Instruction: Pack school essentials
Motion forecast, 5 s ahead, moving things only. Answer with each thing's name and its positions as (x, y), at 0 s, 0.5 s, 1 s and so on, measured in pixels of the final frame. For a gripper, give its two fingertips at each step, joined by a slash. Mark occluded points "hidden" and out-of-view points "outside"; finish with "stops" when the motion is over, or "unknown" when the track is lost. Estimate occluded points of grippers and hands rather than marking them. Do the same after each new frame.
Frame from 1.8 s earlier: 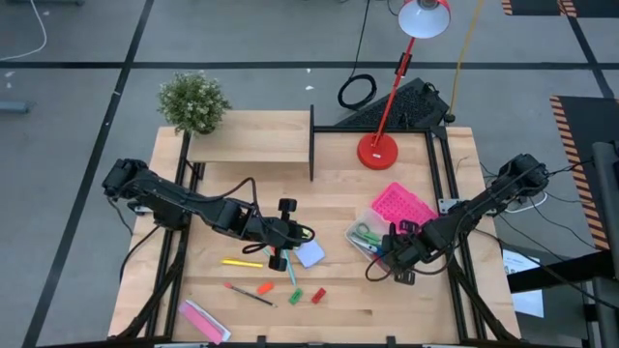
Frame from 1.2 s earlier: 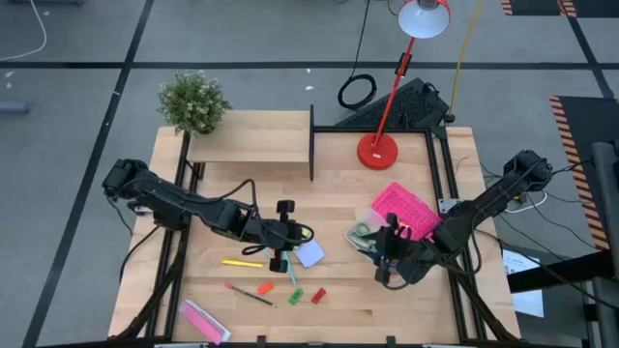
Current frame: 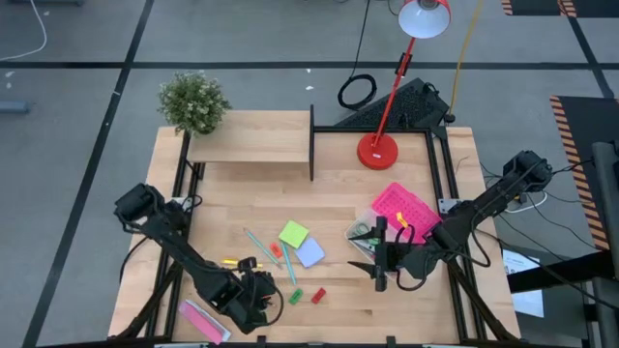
dark pencil with pink eraser: (250, 295) hidden hidden hidden hidden (267, 287) (291, 259) (322, 224) (332, 207) (326, 204) (325, 206)
robot's left gripper: (269, 285)/(271, 296) (263, 278)/(267, 291) (253, 290)/(252, 305) (251, 293)/(250, 300) (251, 297)/(251, 298) (269, 283)/(269, 284) (315, 235)/(314, 237) (340, 214)/(339, 216) (335, 205)/(334, 207) (325, 203)/(325, 204) (324, 202)/(324, 204)
robot's right gripper: (348, 261)/(349, 240) (350, 260)/(350, 238) (350, 260)/(351, 238) (350, 260)/(351, 238) (354, 265)/(353, 243) (368, 255)/(368, 233) (382, 225)/(386, 203) (386, 221)/(389, 200) (358, 223)/(363, 205) (344, 219)/(347, 205) (343, 215)/(344, 207)

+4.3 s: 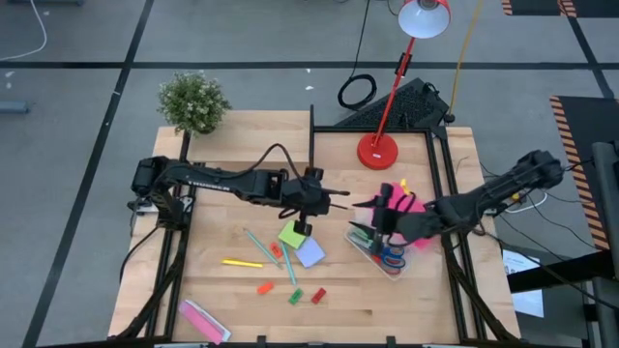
dark pencil with pink eraser: (327, 203) (325, 205) (324, 207) (324, 207) (327, 211) (350, 235) (382, 236) (379, 232) (378, 237) (377, 241) (376, 244)
robot's left gripper: (328, 202)/(327, 204) (324, 203)/(324, 204) (324, 203)/(324, 205) (324, 203)/(324, 205) (325, 203)/(324, 212) (304, 211)/(303, 226) (295, 235)/(296, 249) (297, 239)/(297, 253) (299, 239)/(298, 253) (298, 239)/(298, 253) (282, 252)/(281, 266)
robot's right gripper: (349, 221)/(352, 206) (343, 216)/(346, 204) (338, 215)/(339, 209) (338, 213)/(339, 209) (341, 214)/(342, 213) (370, 236)/(370, 235) (399, 236)/(400, 234) (393, 234)/(394, 232) (394, 246)/(395, 239) (395, 253)/(397, 241) (379, 254)/(378, 242)

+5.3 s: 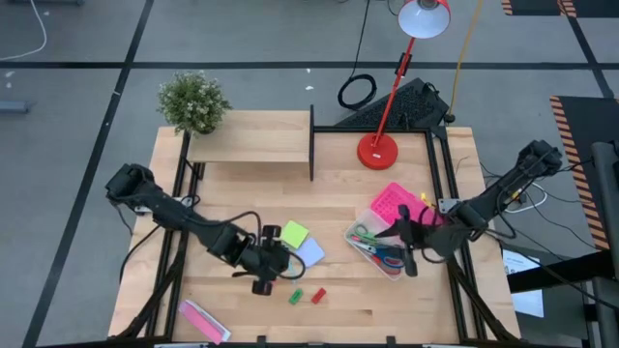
robot's left gripper: (287, 256)/(285, 269) (295, 253)/(293, 266) (295, 253)/(293, 266) (297, 251)/(295, 264) (297, 251)/(295, 264) (299, 251)/(297, 264) (299, 251)/(297, 264) (299, 250)/(297, 263) (288, 252)/(285, 265) (291, 260)/(284, 270) (292, 258)/(287, 264)
robot's right gripper: (376, 250)/(375, 238) (378, 250)/(379, 240) (380, 247)/(381, 239) (381, 244)/(381, 240) (382, 241)/(382, 240) (387, 233)/(388, 231) (387, 234)/(389, 231) (387, 236)/(390, 230) (382, 234)/(385, 227) (376, 234)/(377, 226) (376, 231)/(377, 223)

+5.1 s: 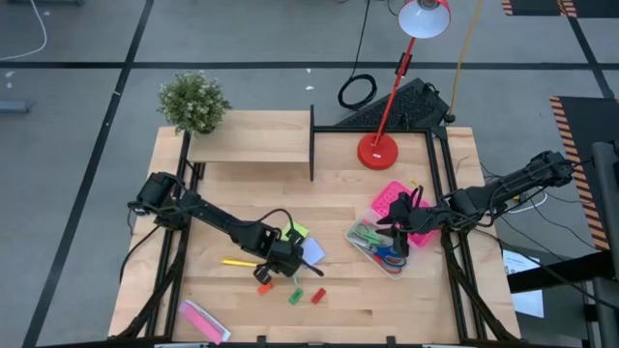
light blue pen: (289, 264) hidden hidden (309, 251) (310, 251) (310, 251) (310, 251) (310, 251) (310, 251) hidden (339, 233)
robot's left gripper: (291, 259)/(287, 263) (291, 261)/(290, 262) (294, 247)/(293, 248) (299, 229)/(299, 230) (295, 235)/(293, 239) (288, 242)/(287, 248) (284, 243)/(284, 249) (286, 236)/(286, 242) stops
robot's right gripper: (376, 231)/(377, 223) (372, 230)/(373, 222) (353, 229)/(354, 220) (328, 236)/(329, 225) (326, 244)/(329, 233) (307, 253)/(312, 241) (310, 236)/(320, 227) (306, 243)/(314, 234) (313, 237)/(316, 233) (313, 235)/(314, 234) (314, 227)/(315, 226)

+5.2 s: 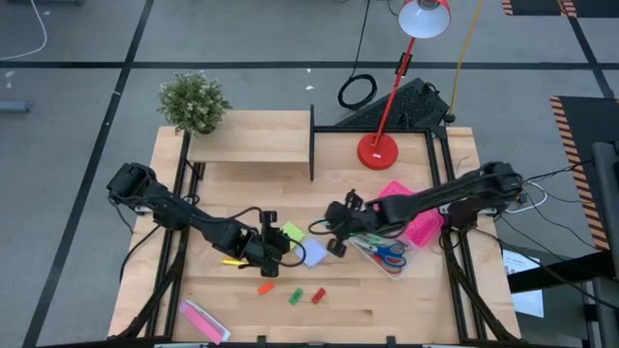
light blue pen: (339, 233) (362, 233) (372, 234) (376, 235) (378, 234) stops
robot's left gripper: (288, 237)/(288, 243) (289, 239)/(289, 245) (290, 242)/(291, 249) (292, 243)/(292, 249) (287, 246)/(287, 252) (265, 261)/(262, 267) (261, 251)/(257, 256) (264, 244)/(260, 248) (262, 243)/(254, 249) stops
robot's right gripper: (327, 225)/(328, 224) (362, 231)/(362, 229) (378, 227)/(379, 226) (380, 224)/(381, 222) (377, 225)/(381, 217) (374, 224)/(377, 215) (370, 227)/(372, 217) stops

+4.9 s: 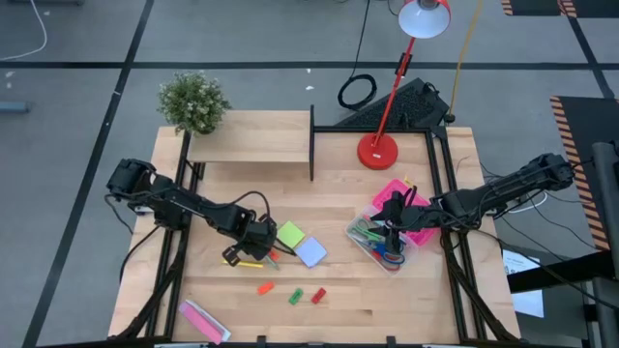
mint green pen: (263, 255) (271, 258) (298, 247) (333, 220) (343, 212) (343, 210) (343, 210) (344, 211) (347, 213) (353, 216) (359, 218)
robot's left gripper: (258, 245)/(257, 246) (264, 248)/(263, 250) (294, 243)/(293, 246) (337, 217)/(337, 220) (347, 208)/(347, 211) (340, 207)/(340, 211) (346, 211)/(347, 215) (346, 211)/(347, 214) (348, 207)/(349, 217) (322, 203)/(322, 221) (300, 217)/(300, 230)
robot's right gripper: (368, 229)/(370, 219) (363, 227)/(364, 217) (358, 226)/(359, 215) (347, 230)/(349, 218) (346, 226)/(347, 212) (346, 225)/(348, 211) (345, 223)/(347, 209) (345, 217)/(346, 213) (345, 218)/(346, 216) (358, 220)/(359, 219) (378, 236)/(378, 235)

